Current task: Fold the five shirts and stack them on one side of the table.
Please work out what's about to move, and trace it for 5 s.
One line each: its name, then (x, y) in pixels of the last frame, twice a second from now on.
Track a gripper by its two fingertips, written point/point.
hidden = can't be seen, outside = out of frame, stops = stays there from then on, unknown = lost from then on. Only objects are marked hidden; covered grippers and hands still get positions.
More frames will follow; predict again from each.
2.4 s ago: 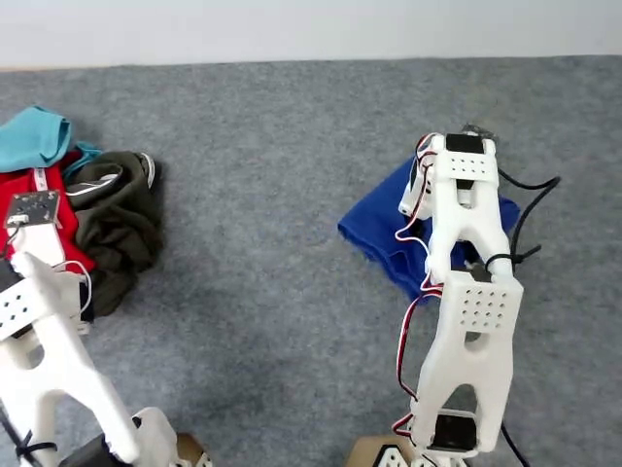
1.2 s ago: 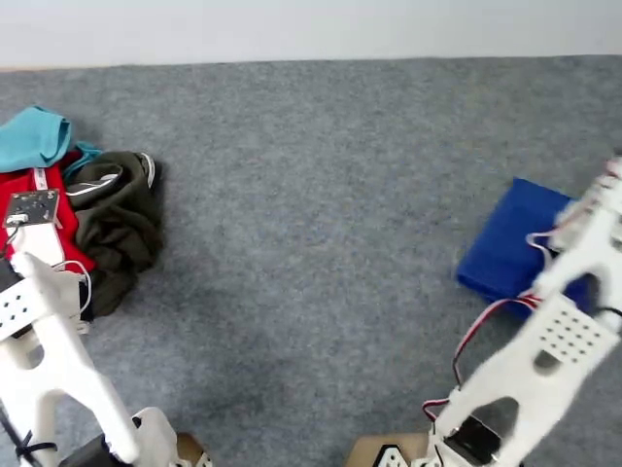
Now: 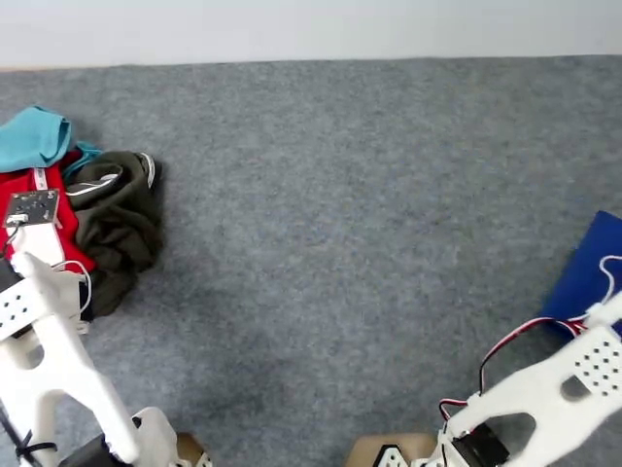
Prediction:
white printed shirt: hidden hidden hidden hidden hidden (7, 306) (7, 306) (9, 296) (122, 220) (268, 185) (282, 212)
left gripper: (64, 292)/(72, 295) (49, 285)/(60, 288) (33, 277)/(48, 281) outside outside outside outside outside (105, 47)/(122, 51) (196, 58)/(209, 65) (168, 148)/(177, 153)
right gripper: outside outside outside outside (529, 309)/(547, 314) (528, 313)/(546, 318) (528, 313)/(546, 318) (535, 303)/(555, 307) (525, 317)/(546, 319) (520, 325)/(541, 324) (504, 320)/(526, 316)

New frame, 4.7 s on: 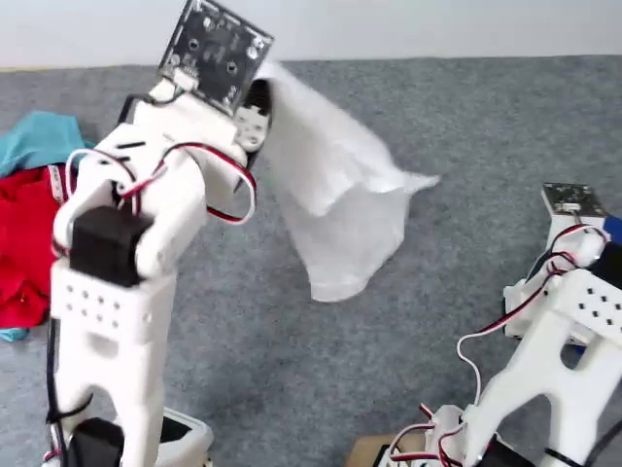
white printed shirt: (335, 182) (247, 232) (207, 253) stops
left gripper: (257, 66)/(266, 74) (109, 202)/(118, 206) (65, 257)/(75, 261) (85, 260)/(113, 283) (108, 294)/(142, 339) (118, 302)/(146, 340) (135, 307)/(160, 335) (139, 311)/(159, 335) (142, 316)/(155, 331) stops
right gripper: (519, 326)/(540, 324) (494, 315)/(516, 310) (438, 304)/(461, 291) (404, 261)/(429, 243) (401, 258)/(427, 239) (401, 258)/(427, 239) (401, 258)/(427, 239) (398, 260)/(423, 240) (377, 232)/(402, 213) (357, 208)/(382, 191) (340, 203)/(366, 188)

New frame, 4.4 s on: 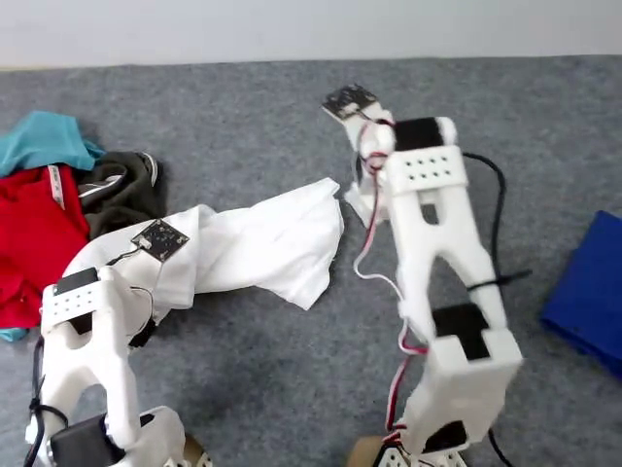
white printed shirt: (207, 253) (207, 253) (207, 253) (208, 254) (209, 255) (209, 255) (209, 255) (210, 254) (236, 229) (279, 188) (296, 156)
left gripper: (144, 320)/(152, 328) (144, 320)/(152, 328) (144, 320)/(152, 328) (144, 320)/(152, 328) (144, 320)/(152, 328) (144, 320)/(152, 328) (144, 320)/(152, 328) (143, 316)/(151, 324) (133, 253)/(142, 260) (117, 153)/(127, 158) (93, 91)/(108, 96)
right gripper: (361, 209)/(386, 192) (344, 204)/(369, 188) (327, 199)/(352, 185) (320, 197)/(341, 186) (328, 196)/(339, 191) (332, 194)/(341, 191) (332, 197)/(341, 194) (333, 193)/(342, 191) (373, 150)/(383, 146) (438, 83)/(450, 78) (591, 41)/(605, 34)

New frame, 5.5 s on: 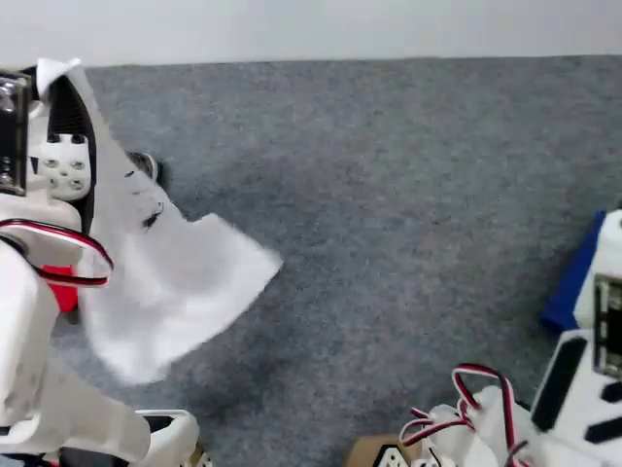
white printed shirt: (156, 256) (138, 265) (124, 272) (121, 275) (121, 275) (121, 275) (121, 275) (122, 275) (153, 266) (240, 247) (341, 226)
left gripper: (37, 70)/(59, 75) (21, 164)/(36, 168) (10, 241)/(19, 245) (9, 274)/(18, 277) (11, 275)/(19, 279) (10, 275)/(19, 279) (10, 275)/(18, 279) (8, 273)/(17, 277) (27, 246)/(36, 250) (84, 193)/(93, 198) (147, 154)/(156, 160)
right gripper: outside outside (437, 197)/(460, 185) (290, 289)/(308, 266) (227, 333)/(240, 307) (211, 331)/(223, 310) (212, 320)/(219, 307) (220, 309)/(225, 300) (261, 261)/(267, 253) (365, 185)/(373, 177) (501, 138)/(510, 132)

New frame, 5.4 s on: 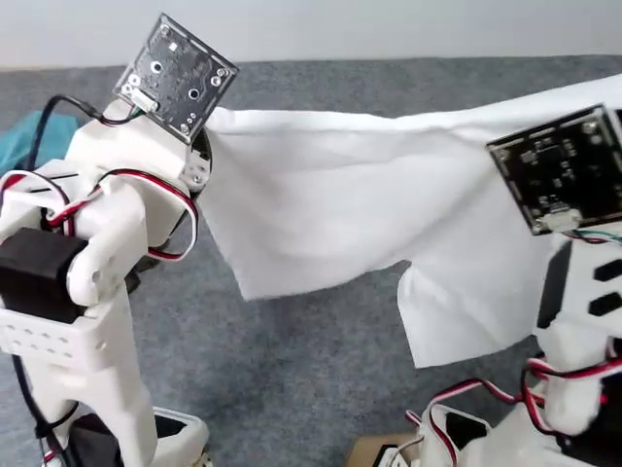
white printed shirt: (423, 209) (402, 221) (353, 267) (336, 299) (337, 280) (337, 263) (333, 241) (317, 242) (313, 243) stops
left gripper: (197, 123)/(207, 129) (137, 136)/(152, 145) (40, 184)/(61, 191) (36, 212)/(53, 216) (104, 185)/(117, 190) (159, 156)/(168, 162) (173, 117)/(181, 123) (180, 119)/(188, 125) (189, 123)/(197, 129) (195, 112)/(203, 117) (193, 95)/(202, 98)
right gripper: (609, 100)/(620, 95) outside outside outside outside (500, 141)/(509, 134) (482, 109)/(490, 103) (474, 108)/(486, 99) (472, 115)/(485, 104) (469, 119)/(484, 109) (468, 113)/(485, 106)

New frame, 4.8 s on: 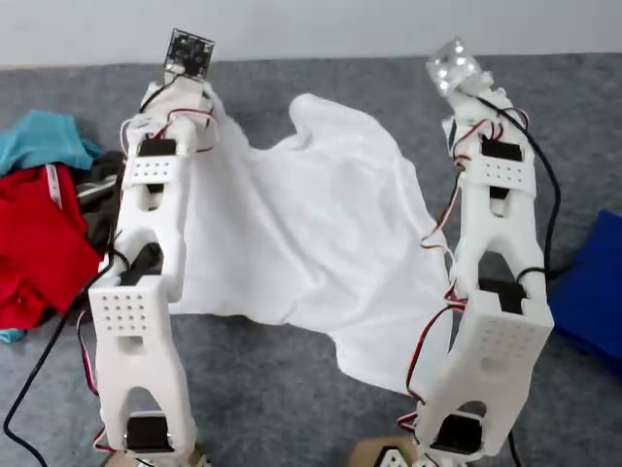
left gripper: (194, 95)/(203, 99) (191, 93)/(200, 96) (174, 103)/(191, 106) (158, 112)/(181, 116) (142, 122)/(172, 125) (145, 185)/(174, 198) (136, 221)/(161, 238) (133, 226)/(157, 244) stops
right gripper: (466, 119)/(482, 110) (471, 104)/(490, 101) (458, 127)/(478, 123) (445, 151)/(467, 145) (431, 174)/(456, 167) (414, 267)/(440, 248) (413, 355)/(439, 328) (414, 381)/(437, 355) (415, 392)/(434, 369) (415, 377)/(430, 359) (415, 362)/(425, 349)

